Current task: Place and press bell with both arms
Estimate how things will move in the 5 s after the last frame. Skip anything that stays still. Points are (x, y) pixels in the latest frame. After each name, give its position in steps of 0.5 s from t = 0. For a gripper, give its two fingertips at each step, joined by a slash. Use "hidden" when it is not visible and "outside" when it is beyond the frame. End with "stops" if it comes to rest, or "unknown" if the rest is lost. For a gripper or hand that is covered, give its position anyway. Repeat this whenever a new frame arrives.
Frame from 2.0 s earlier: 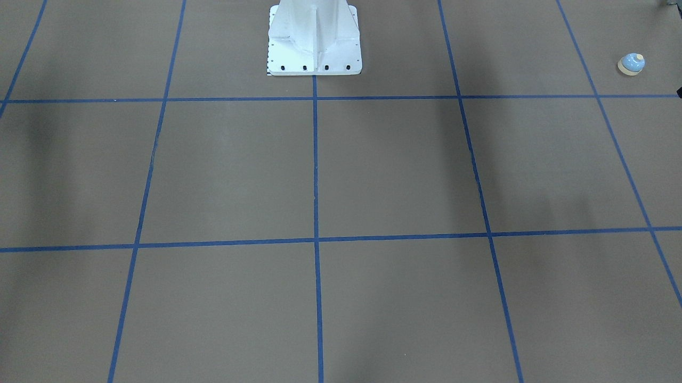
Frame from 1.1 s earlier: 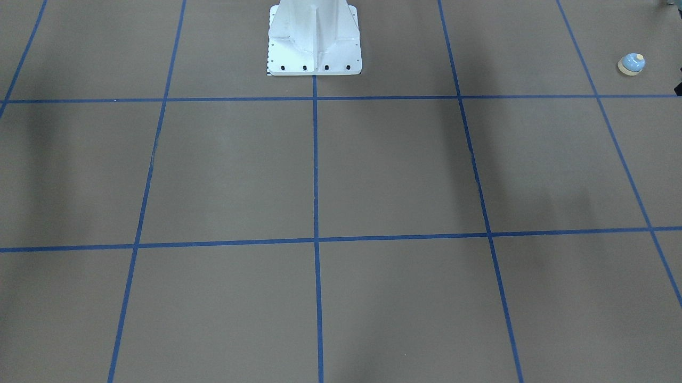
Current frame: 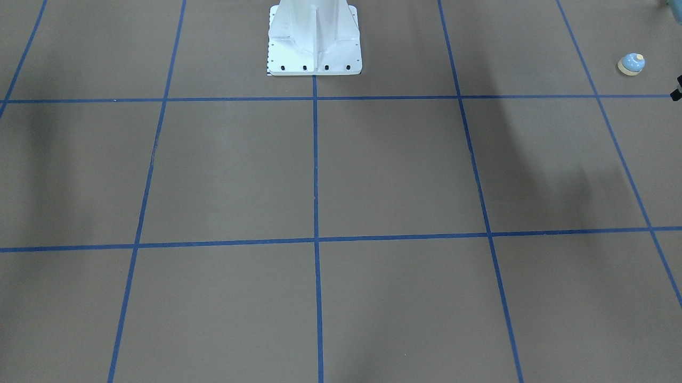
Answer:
robot's left gripper: outside/(668, 103) outside/(651, 106) (671, 93)/(641, 92) (657, 87)/(629, 83) (647, 76)/(619, 70) (644, 73)/(616, 67) (641, 77)/(614, 70) (638, 78)/(612, 71) stops

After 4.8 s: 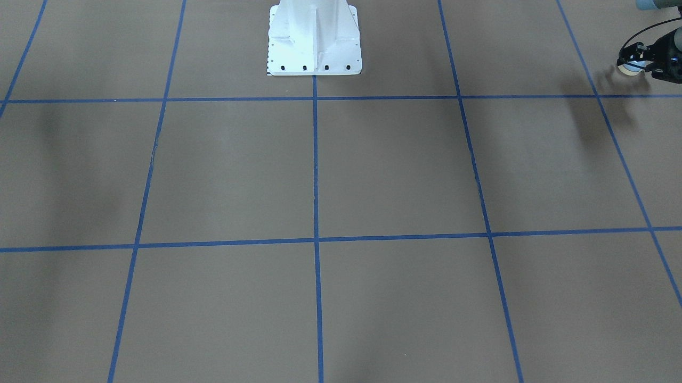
small blue bell: (631, 65) (628, 63) (626, 60) (617, 65) (586, 95) (555, 125) (479, 144) (408, 153) hidden hidden hidden
robot's left gripper: (636, 78)/(610, 72) (630, 78)/(611, 73) (627, 76)/(608, 71) (618, 72)/(600, 67) (599, 94)/(580, 89) (568, 128)/(546, 123) (489, 149)/(462, 145) (396, 163)/(368, 162) (344, 186)/(316, 187) (334, 190)/(307, 191) (328, 192)/(302, 193)

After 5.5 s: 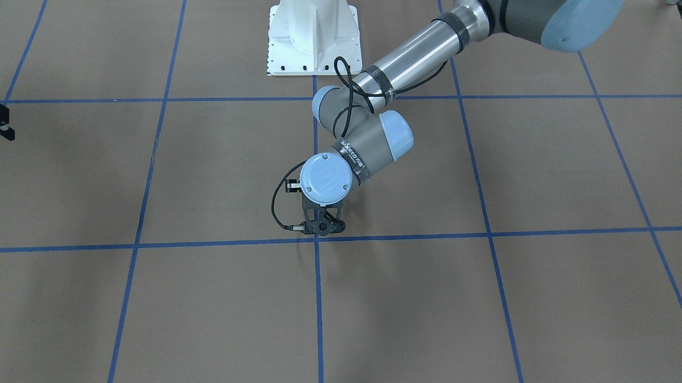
robot's left gripper: (326, 191)/(300, 191) (326, 190)/(298, 191) (327, 189)/(294, 190) (326, 189)/(289, 190) (396, 188)/(360, 187) (488, 170)/(454, 164) (511, 161)/(476, 155) (511, 158)/(475, 152) stops
robot's right gripper: outside outside outside (13, 133)/outside (145, 143)/(94, 147) (263, 133)/(221, 134) (305, 159)/(284, 159) (303, 170)/(303, 170) (310, 178)/(310, 178) stops

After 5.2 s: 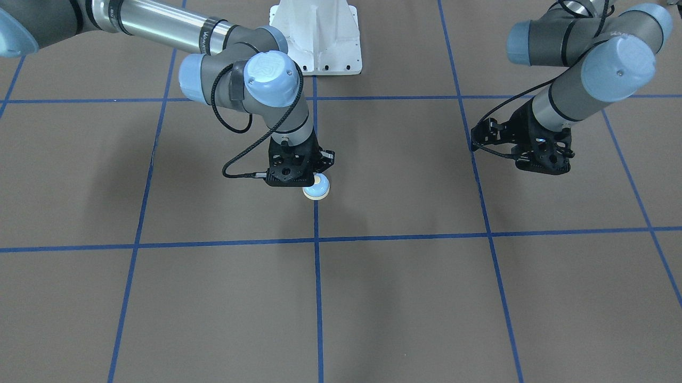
robot's left gripper: (510, 157)/(473, 150) (515, 156)/(478, 149) (562, 151)/(525, 142) (674, 133)/(633, 123) outside/(674, 106) outside/(681, 100) outside outside outside outside outside
robot's right gripper: (304, 179)/(304, 179) (230, 165)/(229, 165) (97, 152)/(67, 155) outside outside outside outside outside outside outside outside

